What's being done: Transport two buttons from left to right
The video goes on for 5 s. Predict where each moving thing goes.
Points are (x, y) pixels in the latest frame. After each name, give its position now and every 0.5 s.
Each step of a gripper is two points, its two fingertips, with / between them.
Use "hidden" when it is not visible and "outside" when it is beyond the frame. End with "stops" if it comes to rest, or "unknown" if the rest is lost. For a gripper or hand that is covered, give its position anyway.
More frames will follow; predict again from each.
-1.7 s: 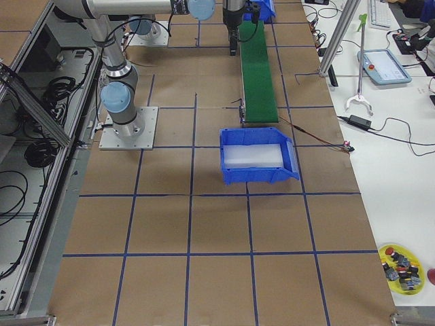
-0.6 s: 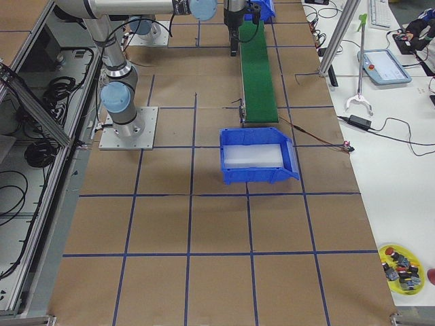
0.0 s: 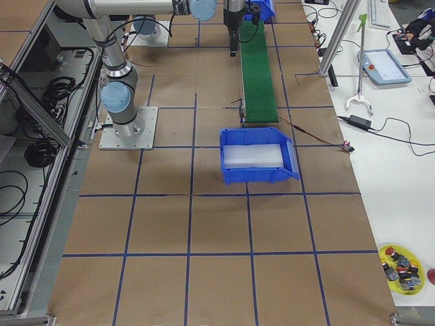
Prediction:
robot's left gripper: outside outside outside outside outside/(239, 4) (240, 4)/(239, 11) (238, 8)/(237, 15) (238, 9)/(238, 14) (239, 6)/(239, 9) outside outside

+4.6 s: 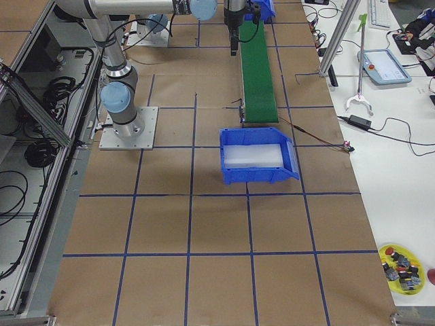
yellow-capped push button: hidden hidden hidden hidden (251, 24) (252, 27) (252, 30) (253, 32) (253, 35) (254, 37) (254, 40)
robot's left gripper: outside outside outside (258, 16)/(258, 19) (253, 26)/(254, 30) (254, 23)/(255, 29) (252, 10)/(254, 18) outside outside outside outside

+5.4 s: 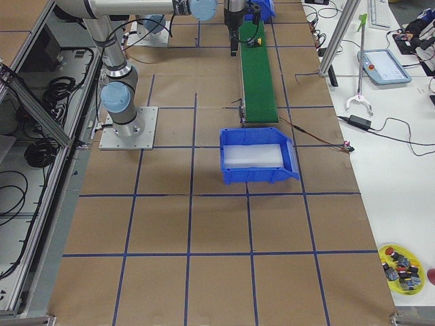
yellow-capped push button: (254, 42) (255, 45) (255, 48) (255, 50) (255, 52) (255, 55) (256, 57) (256, 60) (257, 63) (257, 65) (257, 68)
robot's left gripper: outside/(254, 1) (253, 5)/(253, 11) (253, 8)/(253, 13) (255, 4)/(255, 7) outside outside outside (256, 0)/(257, 3) (255, 11)/(256, 14) (254, 21)/(255, 23) (253, 22)/(254, 27)

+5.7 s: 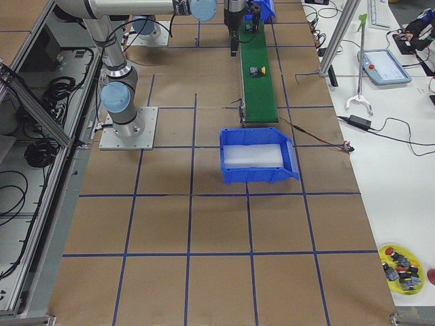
yellow-capped push button: (258, 71) (258, 74) (258, 76) (259, 79) (259, 82) (259, 85) (260, 87) (260, 91) (261, 95) (264, 101) (267, 108)
robot's left gripper: (248, 2)/(250, 10) outside outside stops
robot's right gripper: (233, 43)/(233, 56) (233, 43)/(233, 57) (241, 49)/(242, 63) (253, 58)/(255, 72) (258, 64)/(260, 78) (262, 72)/(264, 85) (256, 80)/(257, 93) (259, 85)/(261, 98) (260, 91)/(261, 100) (262, 89)/(262, 95) (269, 94)/(270, 101)

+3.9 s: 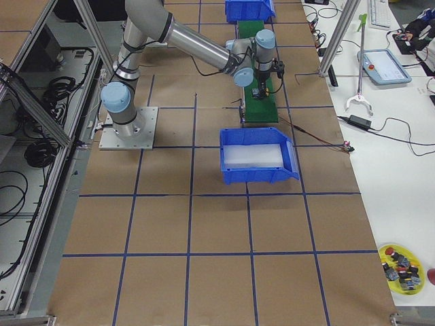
yellow-capped push button: (260, 93) (263, 99) (266, 106) (267, 114) (257, 129) (247, 143) (239, 154) stops
robot's right gripper: (260, 88)/(261, 100) (261, 91)/(261, 97) (268, 89)/(268, 96) (268, 113)/(270, 121) (255, 139)/(257, 147) (244, 150)/(246, 158) (239, 153)/(241, 161) (239, 152)/(241, 162) (241, 147)/(245, 164) (254, 141)/(256, 158) (266, 112)/(265, 129)

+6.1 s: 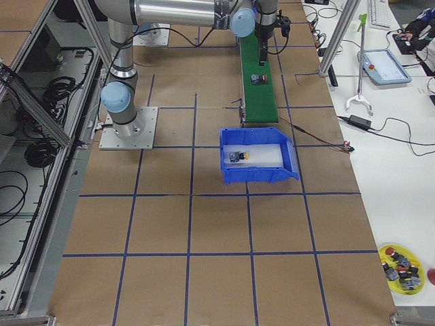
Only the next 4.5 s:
red-capped push button: (258, 79) (259, 82) (259, 85) (260, 88) (262, 89) (264, 91) (266, 98) (268, 121) (270, 144) (265, 153)
robot's right gripper: (261, 53)/(261, 66) (259, 58)/(261, 71) (263, 70)/(264, 83) (263, 80)/(265, 93) (260, 89)/(261, 100) (258, 94)/(258, 99) (265, 94)/(265, 100) (270, 119)/(271, 127) (264, 145)/(265, 153) (258, 154)/(259, 162)

